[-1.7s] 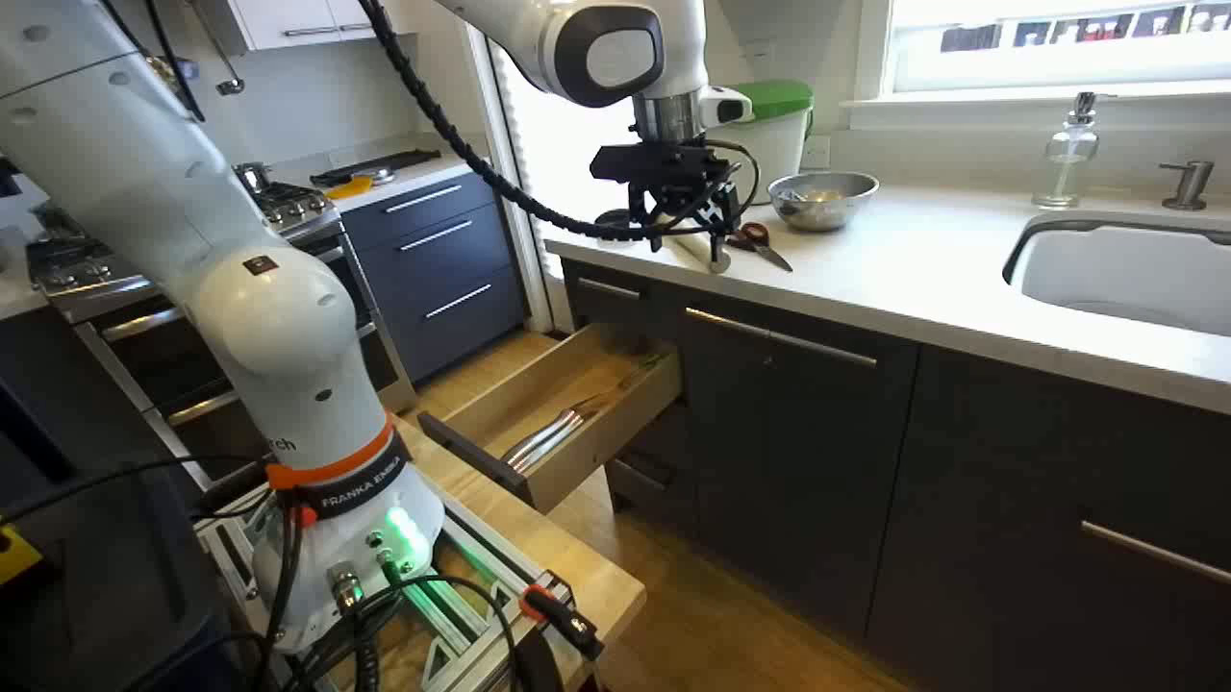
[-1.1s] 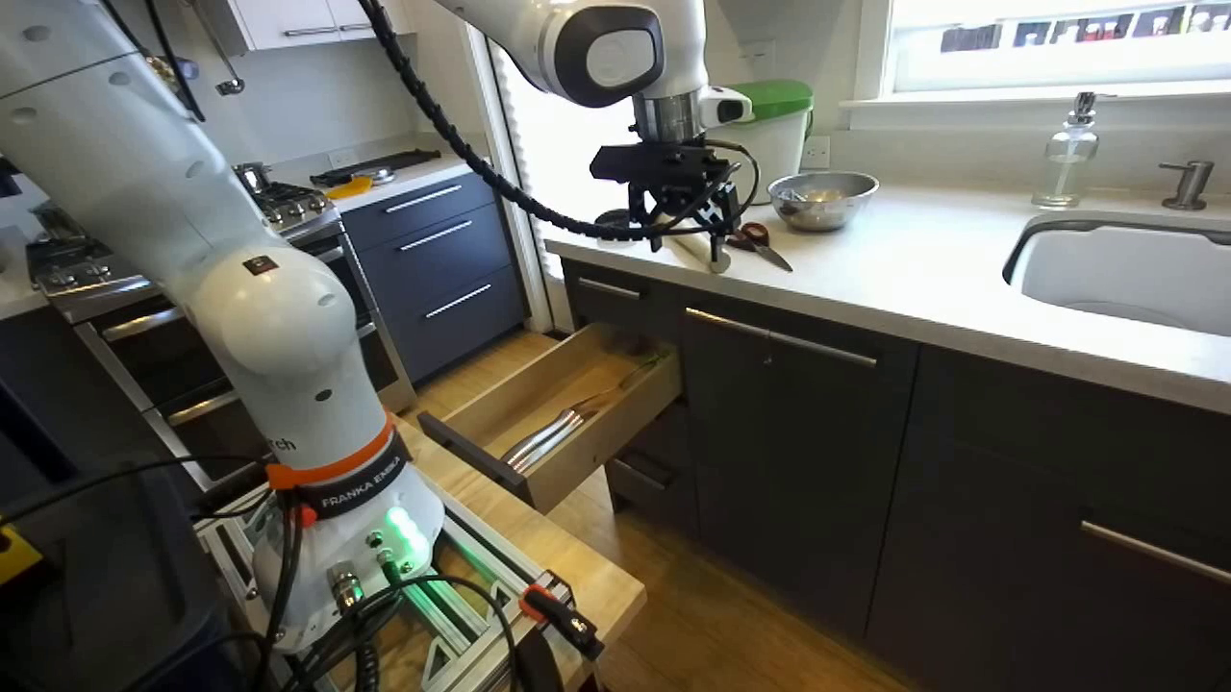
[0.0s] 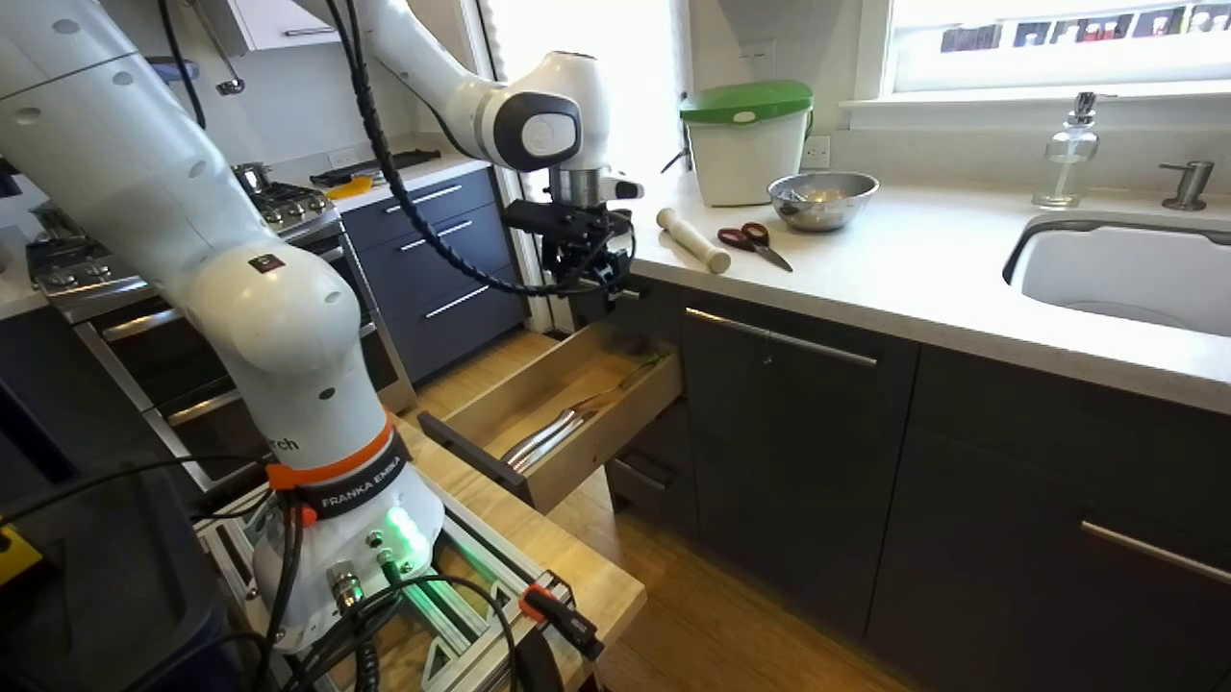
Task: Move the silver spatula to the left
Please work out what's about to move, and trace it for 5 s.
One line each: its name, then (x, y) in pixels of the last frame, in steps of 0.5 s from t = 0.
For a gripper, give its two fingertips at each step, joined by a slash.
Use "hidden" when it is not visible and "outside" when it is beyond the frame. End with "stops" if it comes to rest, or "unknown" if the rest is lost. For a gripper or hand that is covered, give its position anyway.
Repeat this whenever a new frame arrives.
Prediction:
gripper: (608, 311)/(565, 298) (584, 304)/(546, 291) (586, 304)/(548, 291) (580, 324)/(550, 306) (564, 351)/(544, 327) (571, 365)/(556, 339) (582, 381)/(567, 354) (583, 380)/(569, 353) (597, 394)/(584, 367) (612, 399)/(602, 373) (616, 398)/(610, 384)

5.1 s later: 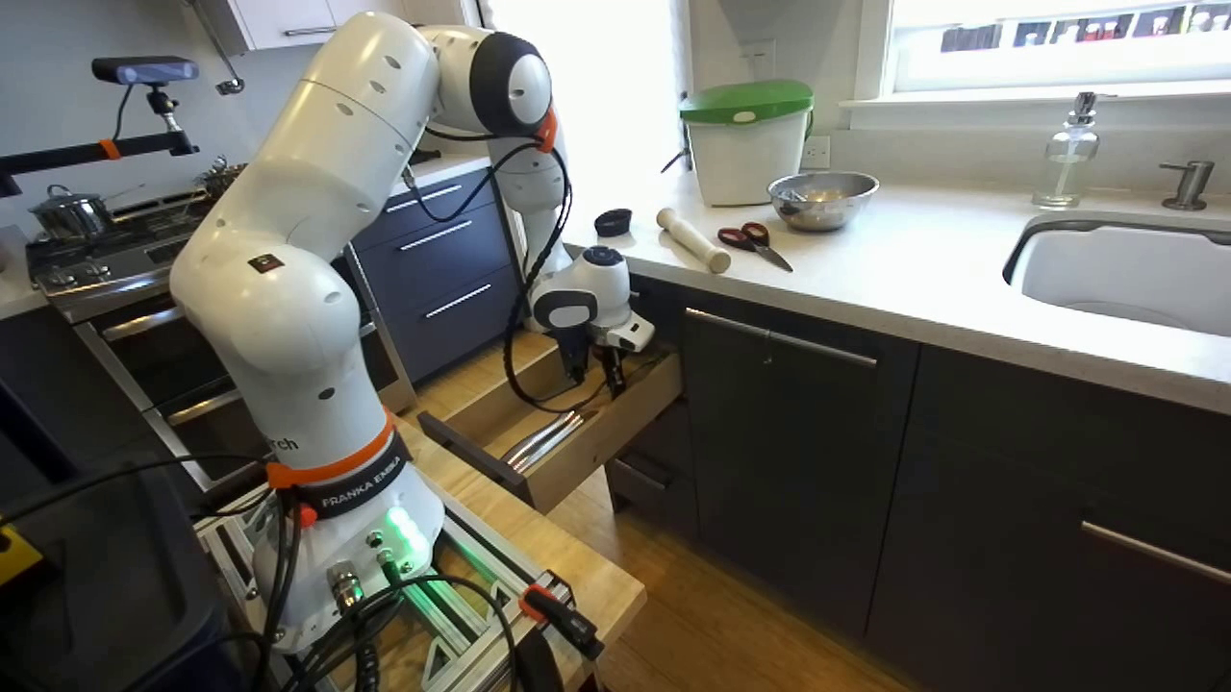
silver spatula: (619, 383) (618, 383) (610, 378) (602, 372) (587, 384) (570, 392) (555, 398) (541, 402) (531, 408) stops
gripper: (616, 397)/(611, 384) (616, 386)/(615, 384) (611, 386)/(611, 384) (597, 377)/(597, 376) (580, 389)/(579, 387) (559, 393)/(558, 392) (545, 398)/(543, 397) (532, 405)/(530, 404) (517, 413)/(516, 412) (521, 413)/(520, 412) (543, 415)/(542, 414)

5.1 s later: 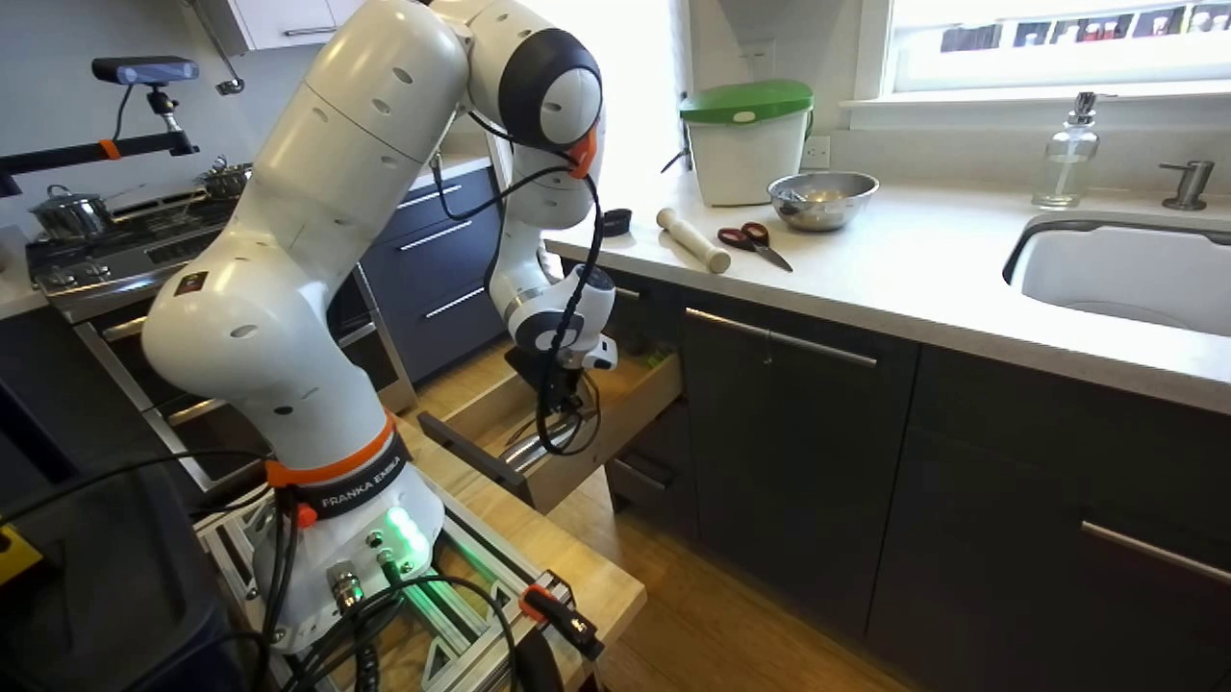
gripper: (547, 413)/(546, 412) (552, 413)/(551, 412) (553, 416)/(551, 415) (560, 417)/(557, 414) (562, 415)/(545, 399) (564, 413)/(538, 390) (562, 401)/(537, 376) (570, 374)/(546, 347) (585, 351)/(561, 323) (598, 340)/(572, 314) (607, 347)/(573, 325)

